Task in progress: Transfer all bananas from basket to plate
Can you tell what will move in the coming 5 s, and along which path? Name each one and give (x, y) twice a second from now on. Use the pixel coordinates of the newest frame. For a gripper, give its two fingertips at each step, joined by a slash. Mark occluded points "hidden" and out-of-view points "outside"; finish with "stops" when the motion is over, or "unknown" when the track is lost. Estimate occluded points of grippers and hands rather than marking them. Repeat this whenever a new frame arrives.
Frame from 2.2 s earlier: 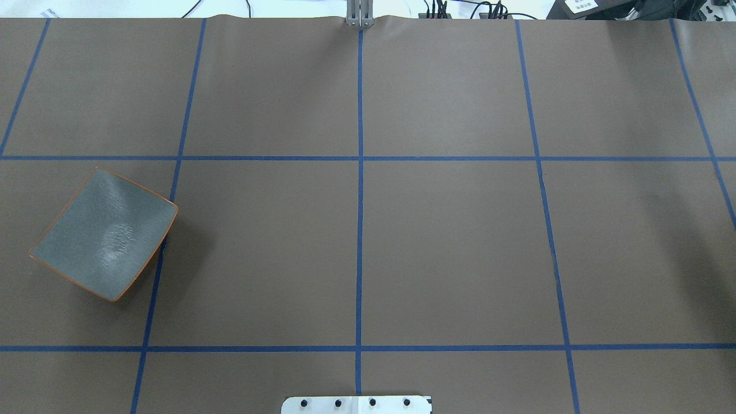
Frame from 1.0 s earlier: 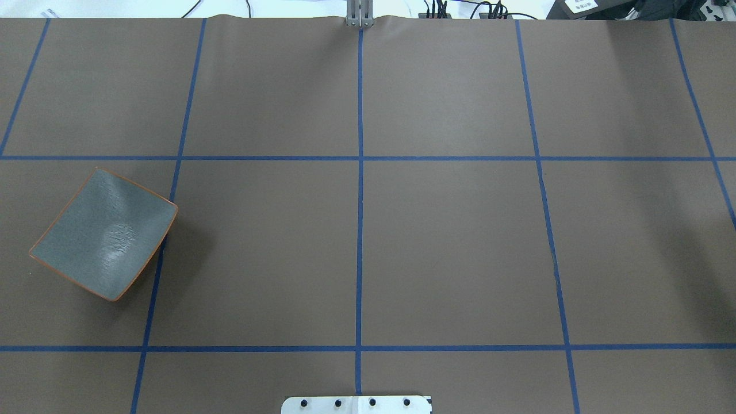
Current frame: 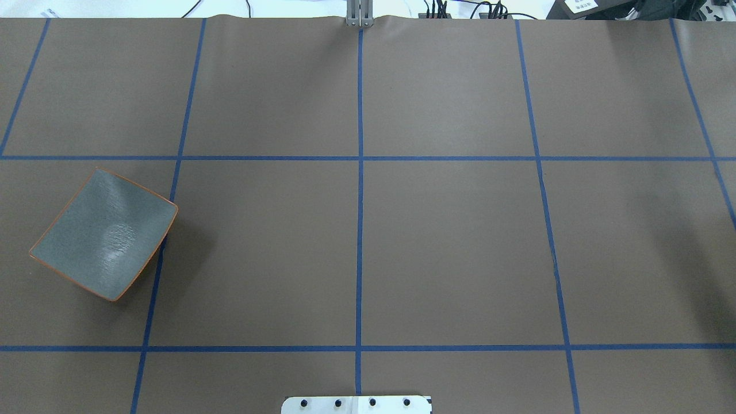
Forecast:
robot's left gripper: outside outside outside outside/(3, 152) outside/(3, 153) outside/(3, 153) outside/(3, 152) outside/(3, 151) outside/(3, 151) outside/(4, 150) outside/(16, 139)

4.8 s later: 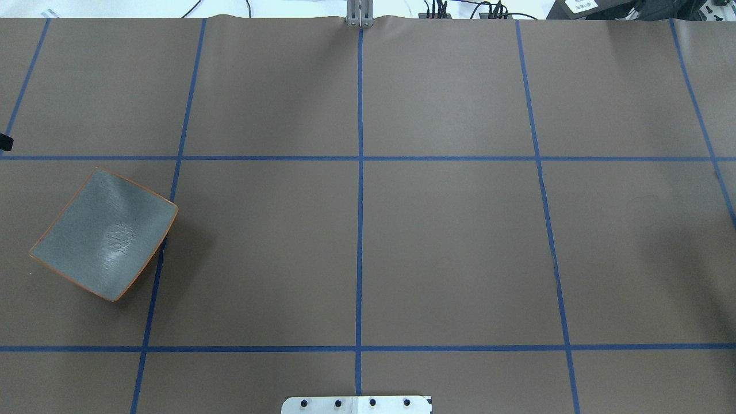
yellow banana: hidden (735, 133) (643, 133) (522, 142) (453, 150) (386, 157) (342, 159) (333, 159) (329, 160) (327, 160) (311, 165)
robot's left gripper: outside/(8, 146) (17, 124)/(62, 116) (97, 90)/(137, 79) (161, 82)/(195, 65) (217, 97)/(249, 77) (260, 117)/(293, 97) (282, 129)/(315, 108) (293, 137)/(325, 116) (303, 145)/(334, 126) (318, 144)/(332, 135) (320, 145)/(333, 136)
robot's right gripper: outside outside (631, 155)/(650, 149) (507, 163)/(527, 155) (415, 175)/(436, 168) (350, 181)/(373, 176) (327, 176)/(350, 171) (318, 174)/(341, 169) (311, 173)/(335, 168) stops

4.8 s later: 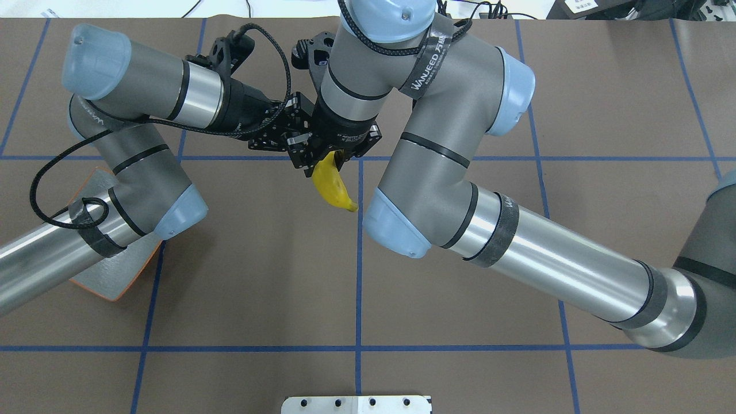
yellow banana: (327, 161) (277, 174) (227, 188) (164, 199) (105, 209) (98, 216) (101, 218) (97, 218) (110, 215) stops
robot's left gripper: (319, 144)/(333, 136) (316, 146)/(329, 137) (243, 172)/(254, 165) (136, 184)/(146, 180) (109, 196)/(119, 191) (102, 204)/(111, 199) (97, 207)/(108, 201) (78, 211)/(100, 200) (75, 203)/(98, 191) (89, 167)/(112, 153) (100, 153)/(124, 136)
robot's right gripper: (309, 173)/(333, 168) (330, 181)/(379, 171) (406, 174)/(452, 166) (436, 169)/(481, 163) (485, 142)/(532, 142) (506, 132)/(553, 134) (508, 132)/(555, 135) (517, 131)/(564, 134) (549, 121)/(597, 125) (646, 119)/(695, 120) outside

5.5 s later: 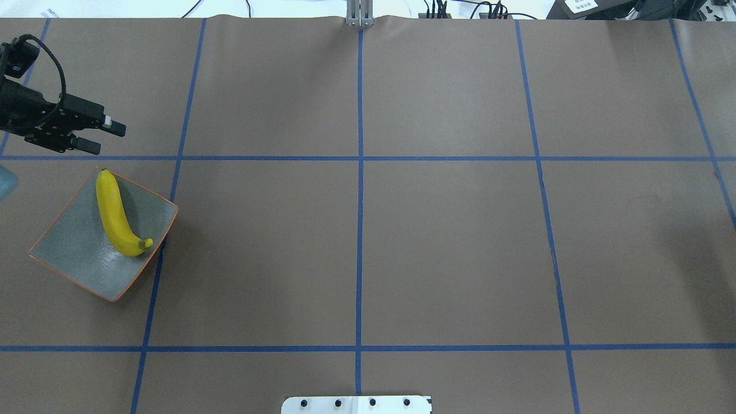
bright yellow banana: hidden hidden hidden hidden hidden hidden hidden hidden (613, 122) (541, 131) (482, 130)
robot's left gripper: (101, 150)/(125, 133) (102, 149)/(125, 133) (101, 149)/(124, 133) (100, 148)/(123, 132) (100, 146)/(123, 130) (101, 145)/(124, 128) (101, 147)/(124, 129) (109, 141)/(133, 122) (146, 115)/(174, 93) (209, 108)/(238, 86) (272, 131)/(302, 115)
robot's right gripper: outside outside outside outside outside outside outside outside (638, 110)/(659, 113) (530, 119)/(549, 124) (473, 115)/(492, 122)

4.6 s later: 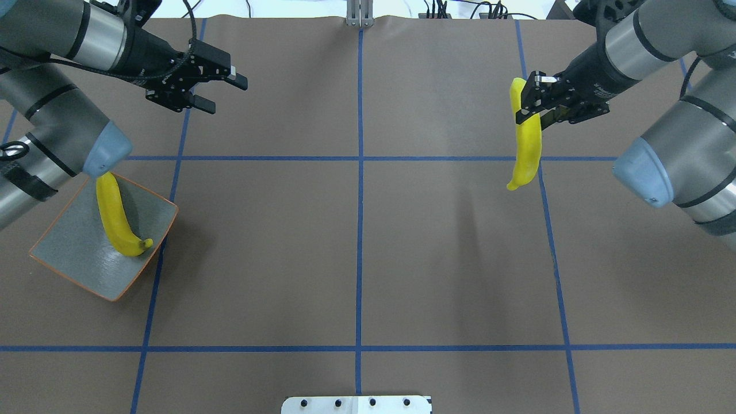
bright yellow banana: (527, 133) (475, 129) (452, 136) (433, 144) (420, 151) (416, 158) (412, 165) (408, 169) (404, 172) (387, 175) (287, 180)
robot's left gripper: (217, 109)/(246, 87) (281, 138)/(311, 122) (343, 162)/(374, 152) (366, 176)/(396, 170) (379, 182)/(410, 178) (392, 181)/(424, 177) (396, 181)/(428, 176) (401, 179)/(430, 175) (411, 183)/(425, 181) (397, 188)/(411, 186) (299, 211)/(309, 209)
robot's right gripper: (520, 120)/(538, 126) (466, 113)/(485, 120) (440, 116)/(459, 124) (419, 123)/(439, 131) (410, 126)/(430, 135) (403, 136)/(424, 144) (400, 142)/(420, 150) (396, 150)/(416, 158) (395, 150)/(416, 159) (396, 139)/(441, 157) (436, 123)/(480, 141)

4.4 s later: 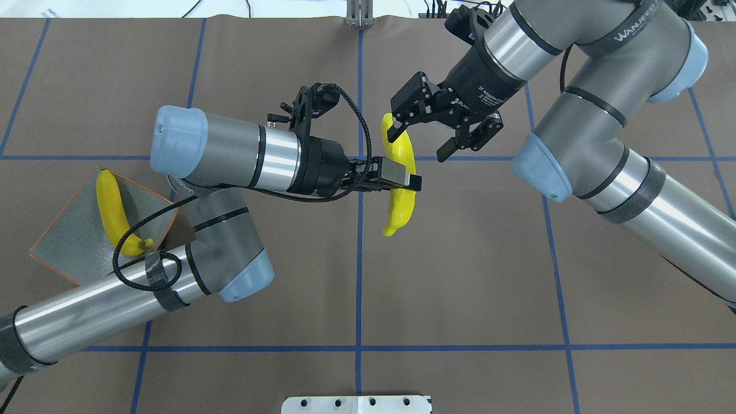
bright yellow banana: (400, 175) (300, 179) (200, 184) (132, 196) (97, 213) (76, 224) (74, 229) (94, 228) stops
robot's left gripper: (403, 186)/(417, 184) (315, 210)/(325, 209) (202, 195)/(213, 189) (135, 196)/(150, 186) (99, 218)/(117, 210) (74, 232)/(94, 226) (76, 237)/(96, 231) (69, 244)/(111, 232) (81, 232)/(128, 219) (106, 201)/(151, 188) (138, 178)/(182, 166)
robot's right gripper: (392, 141)/(436, 158) (431, 125)/(475, 144) (450, 113)/(493, 131) (460, 113)/(502, 131) (465, 113)/(507, 131) (468, 112)/(510, 129) (471, 114)/(513, 132) (471, 114)/(513, 132) (479, 115)/(521, 133) (504, 105)/(545, 125) (572, 91)/(613, 110)

